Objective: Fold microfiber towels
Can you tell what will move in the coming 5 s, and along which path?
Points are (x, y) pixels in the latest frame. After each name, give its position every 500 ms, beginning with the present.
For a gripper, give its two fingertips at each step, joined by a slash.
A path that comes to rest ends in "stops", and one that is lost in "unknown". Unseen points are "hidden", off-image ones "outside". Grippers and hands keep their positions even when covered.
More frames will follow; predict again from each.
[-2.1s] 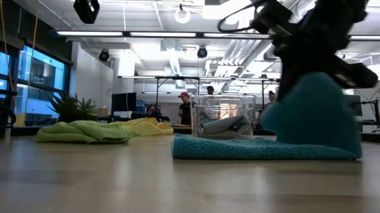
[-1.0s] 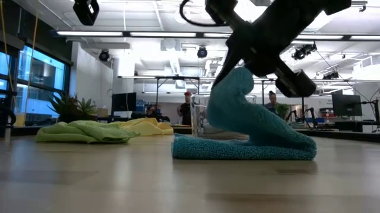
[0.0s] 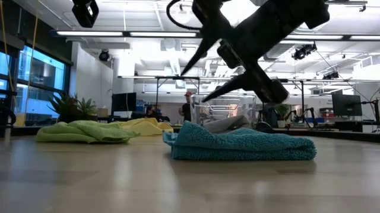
teal microfiber towel: (240, 144) (240, 144) (240, 144) (240, 144) (240, 144) (240, 144) (254, 143) (260, 78) (246, 56) (232, 72) (229, 94)
robot's right gripper: (182, 77)/(201, 100) (300, 105)/(321, 116) (279, 90)/(301, 117) (279, 111)/(306, 132) (251, 137)/(281, 160) (251, 148)/(273, 161) (269, 143)/(270, 143) (268, 58)/(268, 59) (244, 22)/(245, 22) (218, 66)/(218, 66) (223, 96)/(223, 96)

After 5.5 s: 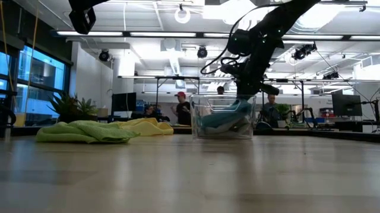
green microfiber towel: (86, 132) (86, 132) (86, 132) (86, 132) (86, 132) (86, 132) (86, 132) (86, 132) (88, 131) (150, 108) (151, 96)
robot's left gripper: outside outside outside outside outside (140, 11)/outside (146, 100)/(137, 99) (137, 132)/(123, 133) (133, 133)/(131, 133) (165, 38)/(165, 38) outside
robot's right gripper: (238, 107)/(238, 107) (236, 107)/(239, 108) (248, 92)/(261, 95) (237, 52)/(246, 64) (241, 1)/(242, 23) outside/(241, 18) outside/(241, 19) (240, 1)/(242, 23) (240, 2)/(242, 23) (240, 0)/(242, 22) (238, 6)/(240, 28)

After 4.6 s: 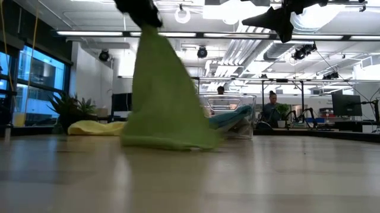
green microfiber towel: (165, 102) (145, 100) (119, 115) (108, 112) (110, 111) (112, 108) (112, 107) (107, 104) (93, 101) (55, 112) (55, 111)
robot's left gripper: (161, 16)/(161, 16) (114, 1)/(114, 1) (86, 22)/(86, 22) (63, 7)/(63, 7) (72, 5)/(72, 5) (75, 1)/(75, 1) (77, 0)/(77, 0) outside outside (77, 2)/(77, 2) outside
robot's right gripper: (240, 0)/(242, 22) (235, 17)/(238, 38) (207, 89)/(213, 99) (173, 124)/(178, 121) (151, 117)/(160, 113) (158, 118)/(167, 110) (159, 118)/(165, 114) (179, 82)/(179, 82) (201, 30)/(201, 31) (176, 101)/(177, 104) (139, 145)/(148, 139)

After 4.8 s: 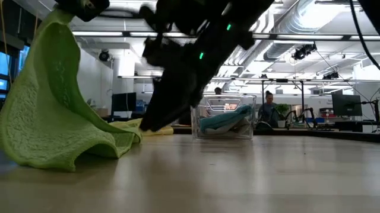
green microfiber towel: (55, 112) (55, 109) (64, 106) (70, 99) (92, 92) (134, 82) (156, 71) (122, 82) (76, 102) (74, 107) (65, 118)
robot's left gripper: (79, 1)/(79, 1) outside outside outside outside outside outside outside outside outside (30, 27)/(30, 27)
robot's right gripper: (144, 131)/(153, 131) (131, 142)/(142, 135) (135, 134)/(141, 131) (137, 130)/(137, 130) (162, 67)/(162, 67) (210, 26)/(210, 26) outside outside outside (226, 24)/(226, 32) (154, 70)/(157, 80)

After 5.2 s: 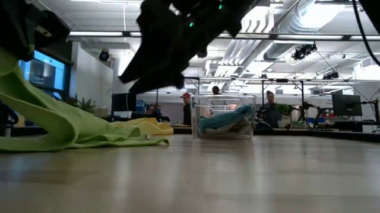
green microfiber towel: (59, 122) (59, 122) (59, 122) (59, 120) (65, 119) (70, 118) (86, 109) (108, 94) (129, 80) (170, 74) (184, 73)
robot's left gripper: (24, 44)/(24, 44) (31, 48)/(31, 48) (35, 47)/(35, 47) (35, 42)/(35, 42) (35, 42)/(35, 42) (35, 42)/(35, 42) (33, 37)/(33, 37) outside outside outside outside
robot's right gripper: (124, 81)/(131, 93) (110, 128)/(123, 131) (100, 122)/(114, 120) (93, 141)/(106, 133) (103, 133)/(112, 123) (116, 132)/(122, 121) (125, 122)/(125, 121) (151, 68)/(151, 68) (193, 21)/(193, 21) (236, 4)/(236, 4) (244, 2)/(244, 2)

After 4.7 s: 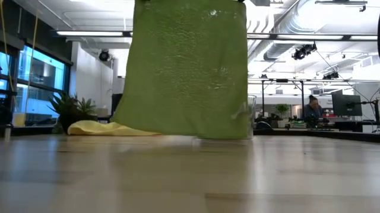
green microfiber towel: (186, 71) (183, 74) (175, 80) (104, 130) (95, 138) stops
robot's left gripper: outside (132, 5)/(132, 5) (93, 8)/(93, 8) (38, 0)/(38, 0) outside (0, 17)/(0, 17) (1, 17)/(1, 17) (3, 18)/(3, 18) (16, 23)/(16, 23) (18, 23)/(18, 23) (21, 24)/(20, 24)
robot's right gripper: (240, 2)/(240, 2) (247, 3)/(247, 3) (264, 6)/(264, 6) (268, 3)/(268, 3) (269, 33)/(269, 33) (209, 54)/(213, 93) (170, 130)/(191, 147) (175, 141)/(189, 148) (173, 139)/(174, 140) (154, 129)/(171, 139) (160, 133)/(173, 140)

